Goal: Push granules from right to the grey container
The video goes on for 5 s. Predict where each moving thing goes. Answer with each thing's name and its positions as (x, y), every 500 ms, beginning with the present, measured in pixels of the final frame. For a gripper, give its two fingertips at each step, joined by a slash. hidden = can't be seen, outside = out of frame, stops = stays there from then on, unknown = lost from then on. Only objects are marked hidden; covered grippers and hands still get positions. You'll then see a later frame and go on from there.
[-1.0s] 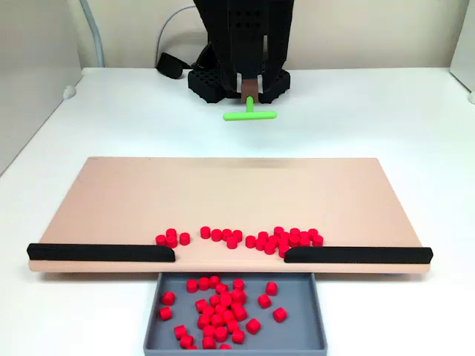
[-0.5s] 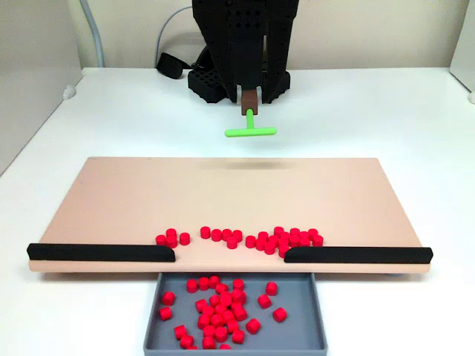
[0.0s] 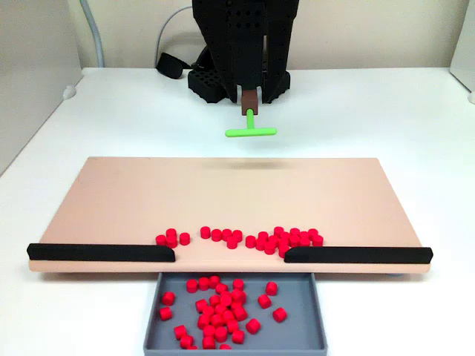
green T-shaped pusher with brown handle: (250, 116) (250, 116) (251, 116) (249, 116) (244, 116) (229, 118) (173, 123) (114, 141) (111, 183) (109, 202) (113, 215)
gripper: (239, 98)/(248, 99) (239, 98)/(248, 99) (240, 98)/(248, 99) (240, 98)/(247, 99) (240, 98)/(248, 99) (217, 98)/(225, 98) (148, 105)/(156, 102) (81, 134)/(87, 131) (67, 176)/(73, 171) (71, 202)/(78, 196) (65, 215)/(71, 210)

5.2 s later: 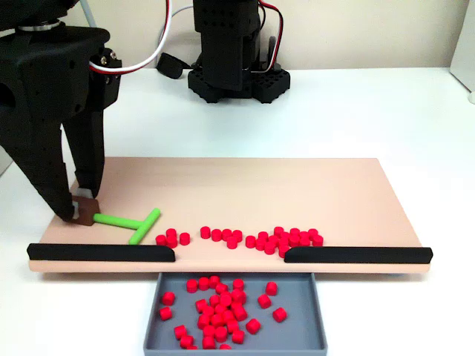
green T-shaped pusher with brown handle: (115, 220) (125, 222) (136, 224) (151, 228) (165, 232) (171, 238) (183, 225) (202, 185) (222, 144) (226, 125) (227, 111)
red granule: (161, 240) (166, 242) (170, 244) (181, 249) (191, 260) (187, 289) (184, 306) stops
red granule: (171, 234) (174, 235) (176, 235) (189, 238) (203, 242) (212, 248) (216, 258) (214, 274) (213, 290) stops
red granule: (171, 242) (176, 243) (181, 244) (189, 246) (197, 250) (204, 259) (206, 271) (202, 287) (198, 304) stops
red granule: (185, 239) (186, 238) (187, 237) (199, 239) (213, 242) (223, 247) (230, 251) (232, 252) stops
red granule: (206, 232) (206, 232) (206, 232) (206, 233) (209, 233) (216, 235) (221, 237) stops
red granule: (217, 235) (217, 235) (217, 235) (217, 235) (218, 236) (222, 241) (226, 244) (227, 245) stops
gripper: (74, 219)/(80, 213) (82, 221)/(89, 214) (96, 224)/(101, 218) (107, 225)/(113, 219) (120, 226)/(127, 220) (122, 227)/(130, 222) (140, 230)/(149, 225) (164, 228)/(174, 226) (190, 137)/(201, 137) (222, 96)/(231, 96) (220, 92)/(228, 93)

